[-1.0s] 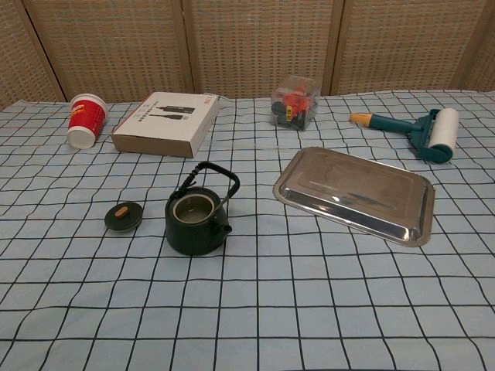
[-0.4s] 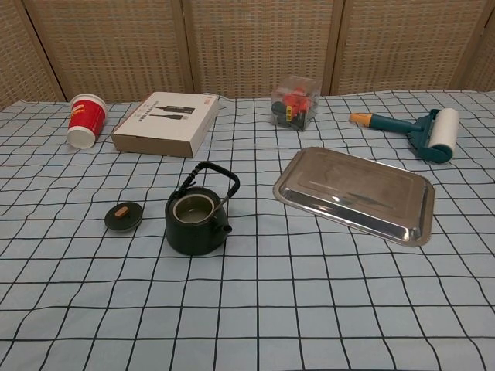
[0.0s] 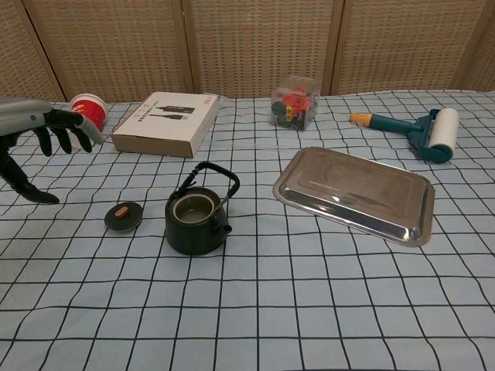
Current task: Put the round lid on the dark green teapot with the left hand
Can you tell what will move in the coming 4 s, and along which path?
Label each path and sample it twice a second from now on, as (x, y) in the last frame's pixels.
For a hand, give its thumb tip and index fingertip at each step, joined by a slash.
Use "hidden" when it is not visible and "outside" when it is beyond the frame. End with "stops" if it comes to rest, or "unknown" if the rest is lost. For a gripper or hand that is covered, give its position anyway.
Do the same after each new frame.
round dark lid with orange knob: (124, 216) (124, 216) (124, 216) (124, 216) (122, 212) (129, 190) (160, 181) (184, 198) (192, 204)
left robot hand: (58, 201)/(102, 142) (94, 233)/(135, 190) (108, 236)/(146, 196) (118, 236)/(145, 206) (119, 231)/(139, 200) (126, 208)/(144, 176) (157, 201)/(177, 165) (179, 215)/(202, 177) (179, 207)/(221, 145)

